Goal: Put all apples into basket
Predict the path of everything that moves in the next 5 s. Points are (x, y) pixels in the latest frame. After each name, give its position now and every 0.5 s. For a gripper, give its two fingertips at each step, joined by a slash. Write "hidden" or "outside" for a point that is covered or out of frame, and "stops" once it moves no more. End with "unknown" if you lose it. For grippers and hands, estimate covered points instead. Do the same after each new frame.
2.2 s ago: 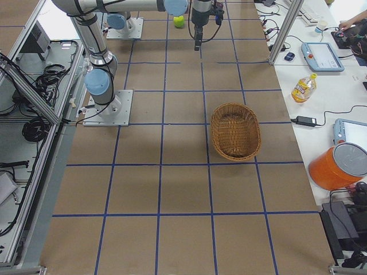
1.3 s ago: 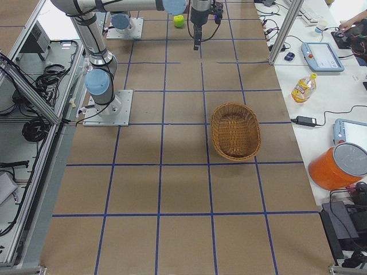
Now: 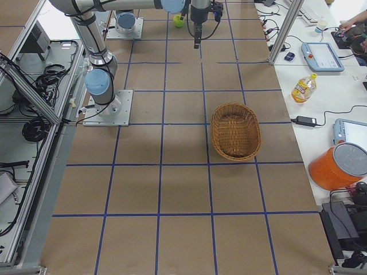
green apple: (179, 21) (179, 21) (179, 21) (188, 20) (199, 20) (199, 33) (200, 45) (200, 57) stops
robot's left gripper: (182, 13)/(181, 19) (179, 19)/(179, 25) (179, 20)/(178, 25) (189, 16)/(189, 21) (201, 23)/(203, 29) (203, 45)/(205, 50) (198, 54)/(201, 60) (203, 41)/(207, 46) (205, 12)/(208, 17) outside/(200, 2) outside
robot's right gripper: (196, 36)/(196, 48) (195, 32)/(195, 44) (193, 27)/(193, 39) (190, 32)/(190, 43) (187, 34)/(187, 46) (188, 39)/(188, 50) (192, 48)/(191, 59) (199, 57)/(198, 69) (205, 54)/(203, 65) (203, 49)/(200, 58) (200, 48)/(198, 57)

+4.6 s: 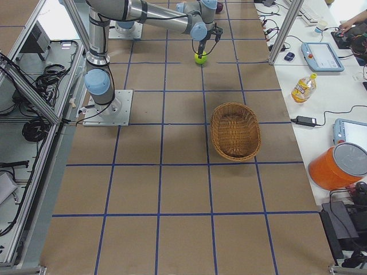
green apple: (200, 57) (200, 57) (200, 57) (202, 57) (207, 56) (212, 55) (220, 63) (229, 90) (234, 133) (234, 143) (234, 146)
red apple: hidden hidden hidden (184, 8) (188, 9) (191, 10) (196, 15) (200, 29) (200, 51) (200, 56) (200, 57)
robot's left gripper: outside/(197, 0) outside/(188, 1) (185, 3)/(183, 9) (184, 3)/(182, 9) (184, 4)/(182, 10) (189, 6)/(188, 11) (196, 12)/(197, 18) (203, 30)/(206, 37) (200, 48)/(203, 54) (200, 48)/(203, 56) (208, 25)/(211, 32)
robot's right gripper: (202, 48)/(199, 58) (201, 47)/(198, 57) (202, 49)/(200, 59) (202, 50)/(200, 60) (202, 52)/(200, 62) (206, 49)/(204, 58) (224, 58)/(220, 68) (231, 96)/(230, 108) (235, 131)/(236, 143) (235, 139)/(237, 152) (235, 139)/(237, 153)

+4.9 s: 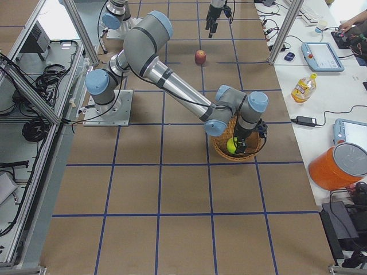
red apple: (200, 57) (200, 57) (200, 57) (200, 57) (200, 57) (200, 57) (201, 58) (210, 61) (219, 64) (225, 78) (229, 100)
robot's left gripper: (207, 29)/(210, 37) (215, 6)/(216, 13) outside/(217, 3) outside/(216, 6) (217, 1)/(216, 8) (217, 3)/(216, 9) (219, 1)/(217, 7) (218, 7)/(218, 13) (213, 20)/(215, 26) (208, 41)/(209, 48) (199, 52)/(200, 59)
robot's right gripper: (235, 140)/(236, 153) (235, 129)/(237, 144) (231, 79)/(230, 93) (218, 50)/(215, 61) (205, 46)/(202, 55) (201, 48)/(198, 57) (200, 50)/(197, 59) (201, 52)/(199, 60) (213, 52)/(211, 60) (231, 80)/(229, 89) (232, 105)/(232, 115)

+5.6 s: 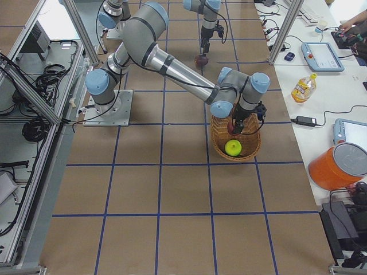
dark purple-red apple: (201, 60) (201, 60) (201, 60) (201, 60) (201, 60) (201, 60) (201, 60) (206, 60) (217, 61) (223, 71) (227, 88)
robot's left gripper: (202, 47)/(204, 55) (202, 17)/(205, 25) outside/(194, 1) outside/(194, 0) outside stops
robot's right gripper: (233, 122)/(234, 133) (231, 122)/(231, 135) (229, 91)/(229, 104) (219, 53)/(219, 64) (208, 47)/(209, 57) (204, 52)/(205, 63) (201, 55)/(202, 65) (200, 58)/(200, 66) (214, 57)/(214, 66) (234, 74)/(233, 84) (238, 102)/(236, 113)

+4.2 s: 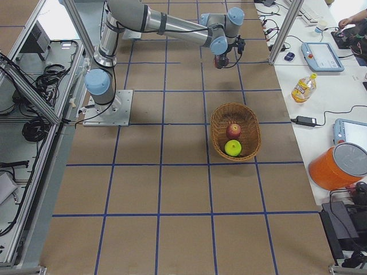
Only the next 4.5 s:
dark purple-red apple: (221, 61) (225, 78) (228, 96) (232, 113) (232, 115) stops
robot's right gripper: (225, 61)/(224, 71) (236, 87)/(235, 97) (236, 106)/(234, 117) (232, 110)/(230, 121) (232, 108)/(230, 121) (228, 87)/(226, 100) (209, 48)/(207, 60) (194, 39)/(193, 50) (191, 38)/(189, 49) (190, 38)/(188, 50)

